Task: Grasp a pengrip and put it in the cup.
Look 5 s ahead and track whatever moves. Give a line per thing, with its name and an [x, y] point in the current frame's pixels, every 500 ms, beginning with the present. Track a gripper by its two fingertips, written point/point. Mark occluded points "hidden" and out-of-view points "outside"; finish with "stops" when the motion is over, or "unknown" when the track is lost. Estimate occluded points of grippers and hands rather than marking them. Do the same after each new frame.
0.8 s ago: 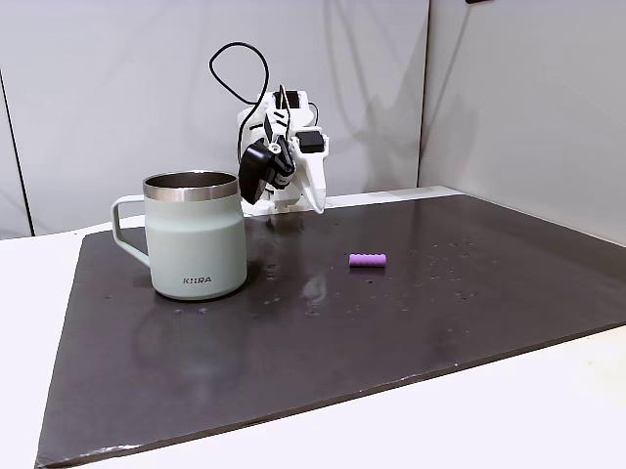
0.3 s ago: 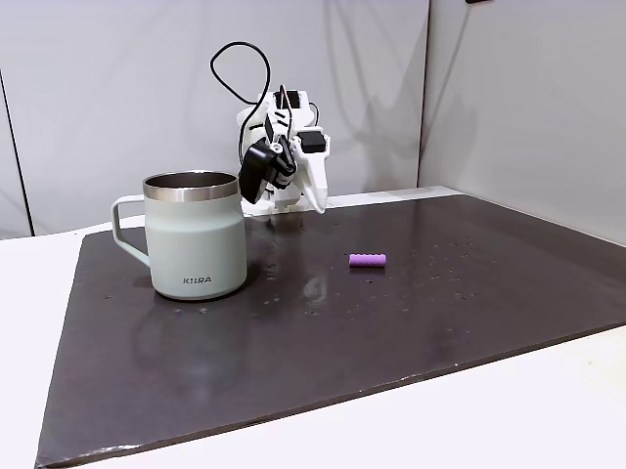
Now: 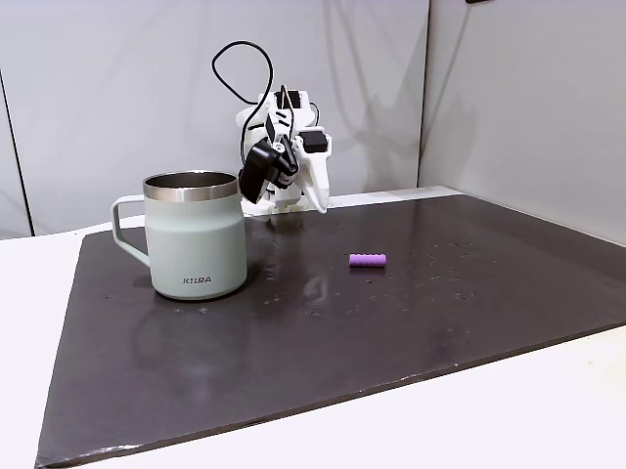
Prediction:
purple pen grip: [368, 260] [368, 260] [368, 260] [368, 260] [368, 260] [368, 260] [360, 238] [350, 210] [293, 177] [226, 146] [204, 133]
white robot gripper: [324, 213]/[322, 210] [338, 193]/[335, 195] [344, 218]/[341, 213] [351, 226]/[355, 218] [358, 241]/[363, 234] [365, 260]/[368, 254] [359, 241]/[361, 236] [349, 213]/[350, 208] [292, 181]/[294, 176] [226, 150]/[228, 147] [204, 136]/[206, 134]

